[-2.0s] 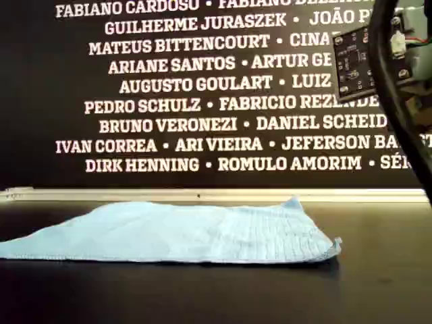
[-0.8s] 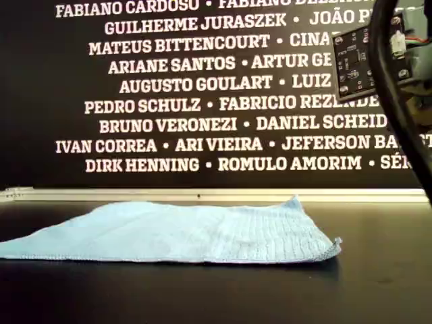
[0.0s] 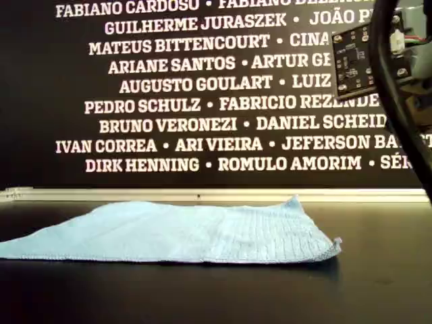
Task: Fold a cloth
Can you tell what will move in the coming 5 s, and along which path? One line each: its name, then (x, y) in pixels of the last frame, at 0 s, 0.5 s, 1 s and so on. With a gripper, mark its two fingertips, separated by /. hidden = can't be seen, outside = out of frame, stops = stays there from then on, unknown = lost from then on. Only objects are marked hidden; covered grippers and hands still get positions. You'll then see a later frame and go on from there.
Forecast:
left gripper: outside outside outside outside outside outside outside (0, 254)/(24, 227) (5, 251)/(34, 227) (9, 251)/(27, 237) (11, 252)/(18, 246)
right gripper: (391, 130)/(387, 124) (389, 130)/(386, 124) (390, 129)/(386, 114) (391, 129)/(385, 104) (381, 160)/(373, 129) (359, 232)/(347, 199) (348, 264)/(335, 238) (321, 260)/(308, 236) (321, 260)/(308, 236) (321, 260)/(311, 243) (322, 266)/(318, 259)

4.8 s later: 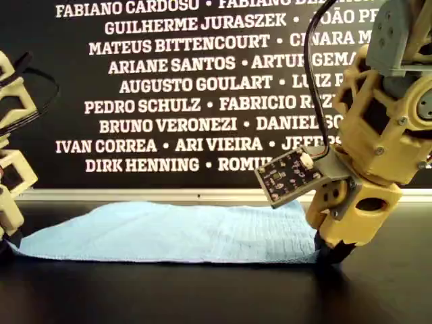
light blue cloth: (181, 233) (175, 238) (172, 225) (170, 213) (172, 210) (174, 207) (167, 210) (148, 208) (155, 214) (161, 219) (161, 219)
left gripper: (11, 252)/(18, 246) outside outside (33, 187)/(39, 184) (57, 191)/(63, 188) (79, 196)/(84, 193) (80, 192)/(86, 188) (75, 168)/(81, 164) (71, 184)/(87, 162) (53, 161)/(77, 132) outside
right gripper: (321, 261)/(317, 254) (323, 273)/(319, 266) (311, 221)/(306, 215) (299, 178)/(293, 174) (290, 175)/(285, 172) (285, 175)/(281, 171) (291, 178)/(284, 169) (299, 161)/(286, 143) (300, 132)/(286, 115) (304, 118)/(288, 98) outside

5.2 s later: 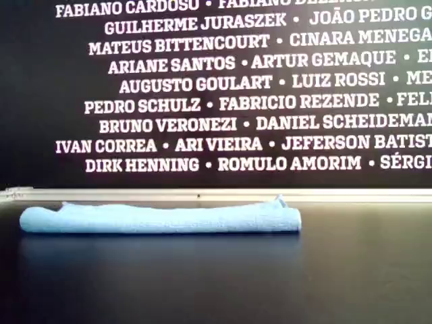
left gripper: outside outside outside outside (0, 207)/(17, 175) (13, 223)/(35, 191) (31, 233)/(63, 204) (41, 232)/(66, 200) (49, 232)/(69, 196) (49, 231)/(68, 198) (49, 231)/(61, 212)
right gripper: outside outside outside (355, 171)/(333, 142) (310, 216)/(296, 185) (286, 232)/(274, 201) (282, 231)/(269, 201) (281, 232)/(269, 202) (280, 232)/(269, 203) (280, 232)/(270, 207) (279, 232)/(275, 221)

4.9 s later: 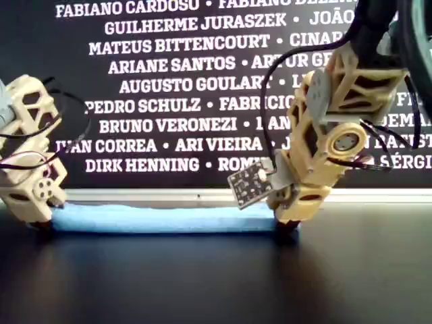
light blue cloth: (163, 219) (161, 218) (165, 227) (165, 228) (166, 232) (168, 235) (169, 238) stops
left gripper: (50, 231)/(63, 209) (45, 230)/(50, 223) (31, 241)/(35, 235) (2, 245)/(7, 239) outside outside outside outside outside outside outside
right gripper: (279, 232)/(275, 220) (279, 232)/(277, 225) (300, 242)/(297, 236) (308, 221)/(304, 217) (317, 216)/(309, 202) (325, 211)/(313, 186) (333, 205)/(318, 170) (337, 218)/(321, 181) (341, 231)/(324, 192) (338, 225)/(321, 186) (339, 229)/(322, 190)

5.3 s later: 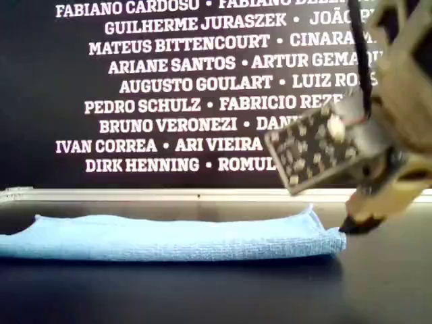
light blue cloth: (169, 238) (167, 238) (165, 239) (165, 235) (157, 219) (116, 218) (88, 228) (84, 231) (81, 230) (81, 236) (81, 236)
right gripper: (340, 231)/(323, 192) (323, 253)/(306, 212) (319, 255)/(308, 231) (302, 236)/(297, 228) (219, 150)/(214, 145) (104, 147)/(99, 142) (35, 180)/(31, 175) (36, 192)/(27, 181) (57, 174)/(40, 154) (99, 164)/(81, 142) outside

